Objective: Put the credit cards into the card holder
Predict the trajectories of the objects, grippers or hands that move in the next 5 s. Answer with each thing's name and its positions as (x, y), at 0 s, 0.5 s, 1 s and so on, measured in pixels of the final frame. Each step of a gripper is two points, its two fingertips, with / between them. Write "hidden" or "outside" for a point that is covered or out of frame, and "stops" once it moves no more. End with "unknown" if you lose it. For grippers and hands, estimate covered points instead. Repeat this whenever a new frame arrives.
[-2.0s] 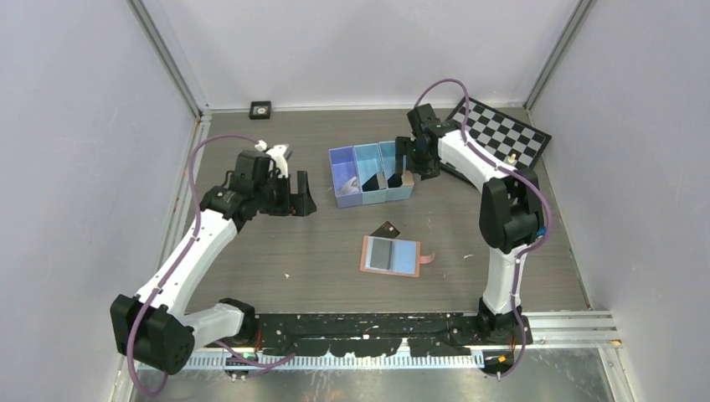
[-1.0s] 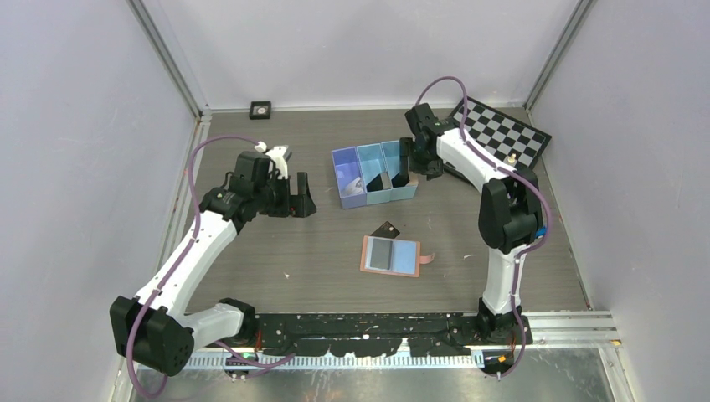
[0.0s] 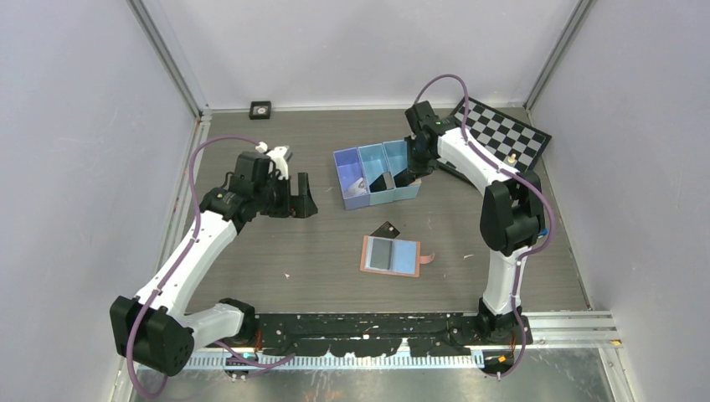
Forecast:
black credit card: (403, 178) (402, 177) (398, 167) (382, 200) (366, 235) (356, 252) (360, 235) (360, 233) (358, 232) (370, 228) (397, 221)
robot's left gripper: (289, 208)/(317, 209) (289, 209)/(317, 209) (302, 213)/(324, 216) (336, 230)/(350, 243) (359, 266)/(359, 266) (359, 254)/(359, 254) (365, 234)/(365, 235) (364, 232)/(365, 232) (362, 231)/(362, 231) (363, 231)/(363, 231) (355, 232)/(368, 235)
robot's right gripper: (413, 176)/(417, 176) (411, 177)/(411, 177) (406, 164)/(406, 164) (374, 247)/(374, 247) (368, 254)/(368, 254) (374, 241)/(385, 236) (368, 224)/(373, 224) (367, 221)/(371, 221) (367, 221)/(372, 222) (363, 223)/(365, 224) (400, 214)/(400, 214)

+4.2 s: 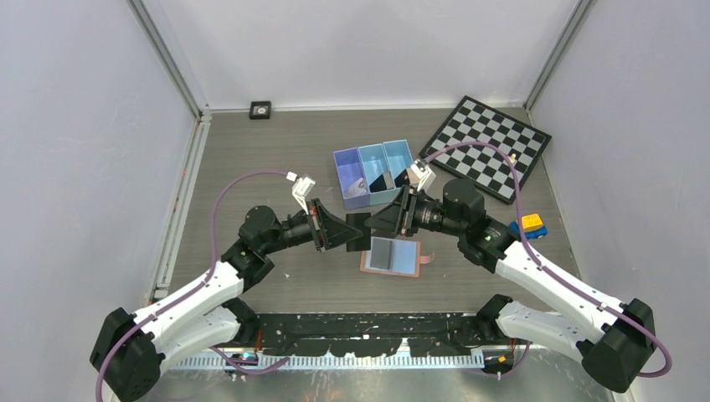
black credit card: (357, 232) (383, 225) (404, 232) (400, 245) (397, 250) (397, 252) (396, 254) (396, 254) (395, 254) (390, 254) (385, 253)
robot's left gripper: (362, 231)/(362, 231) (362, 231)/(365, 233) (351, 246)/(366, 246) (354, 253)/(367, 253) (360, 252)/(368, 252) stops
robot's right gripper: (365, 223)/(369, 223) (369, 223)/(369, 223) (413, 228)/(413, 228) (406, 238)/(406, 238) (403, 244)/(403, 244) (402, 245)/(402, 245) (402, 247)/(402, 247) (402, 249)/(402, 249) (400, 250)/(400, 250) (391, 248)/(391, 248) (394, 246)/(402, 249)

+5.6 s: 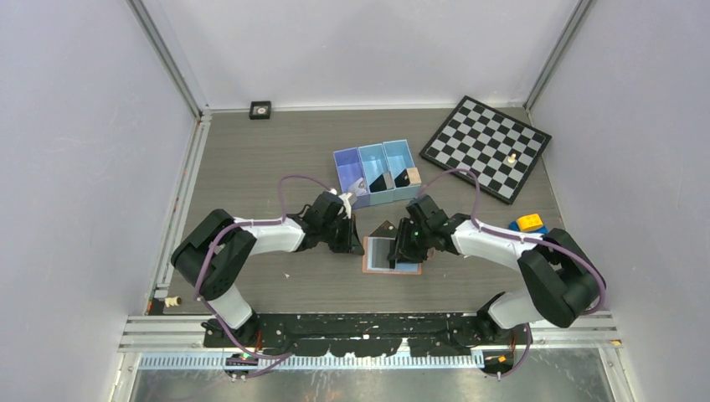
black credit card: (402, 179) (402, 179) (402, 179) (402, 179) (402, 179) (403, 179) (406, 178) (410, 177) (410, 177) (399, 179) (371, 244)
robot's left gripper: (363, 252)/(363, 252) (362, 251)/(362, 251) (357, 251)/(361, 251) (328, 234)/(354, 237) (306, 218)/(333, 222) (305, 220)/(332, 225) (305, 220)/(332, 225) (305, 220)/(332, 226) (306, 221)/(332, 226) (316, 227)/(338, 236) (346, 248)/(358, 264)
robot's right gripper: (389, 257)/(397, 260) (381, 255)/(389, 257) (381, 246)/(398, 247) (410, 199)/(435, 201) (404, 179)/(428, 180) (406, 179)/(429, 179) (413, 176)/(435, 176) (419, 175)/(427, 175) (420, 174)/(420, 174) (411, 168)/(411, 168) (373, 248)/(373, 248)

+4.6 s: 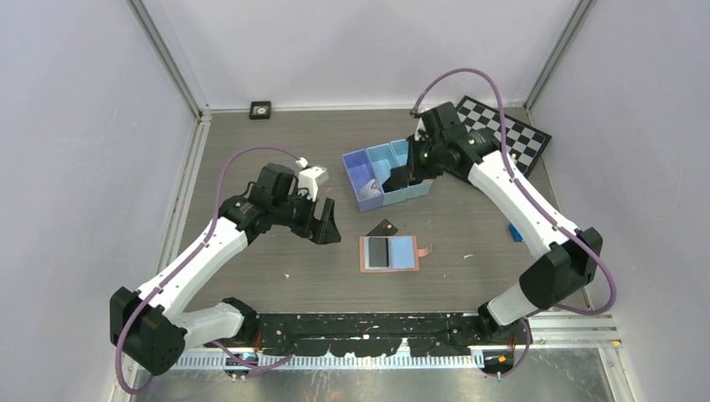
black credit card: (397, 179) (368, 249) (358, 271) (356, 274) (360, 266) (366, 259) (380, 254) (384, 253) stops
robot's left gripper: (320, 228)/(341, 238) (350, 252)/(360, 269) (352, 259)/(360, 277) (354, 265)/(356, 272) (357, 271)/(357, 272) (365, 256)/(366, 256) (379, 250)/(379, 250) (382, 250)/(383, 249) stops
robot's right gripper: (405, 178)/(405, 178) (370, 252)/(370, 252) (365, 265)/(365, 265) (365, 268)/(365, 268) (365, 261)/(374, 256) (413, 238)/(430, 241) (424, 242)/(435, 244) (431, 244)/(435, 245) stops

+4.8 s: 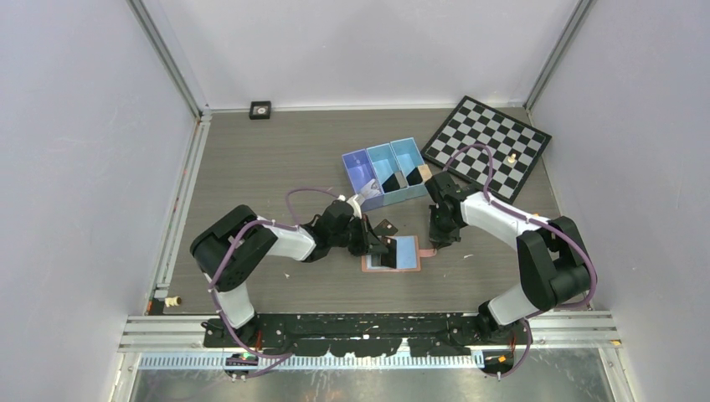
robot's right gripper: (436, 246)/(436, 247) (436, 246)/(436, 246) (437, 247)/(437, 247) (438, 247)/(438, 247) (438, 248)/(438, 248) (438, 248)/(438, 248) (436, 241)/(444, 242) (418, 252)/(428, 255) (421, 256)/(432, 260) (417, 255)/(425, 259) (418, 257)/(420, 258)

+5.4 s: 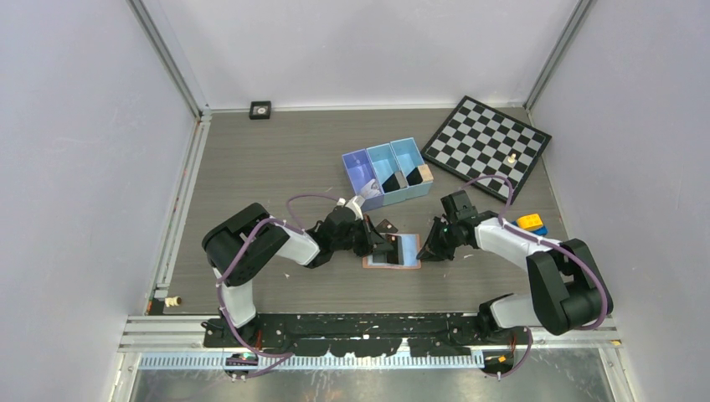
robot's left gripper: (392, 247)/(392, 247) (385, 249)/(392, 247) (384, 250)/(392, 249) (392, 252)/(399, 252) (387, 251)/(397, 252) (392, 252)/(400, 252) (397, 254)/(405, 255) (382, 249)/(397, 250) (360, 249)/(376, 248) stops

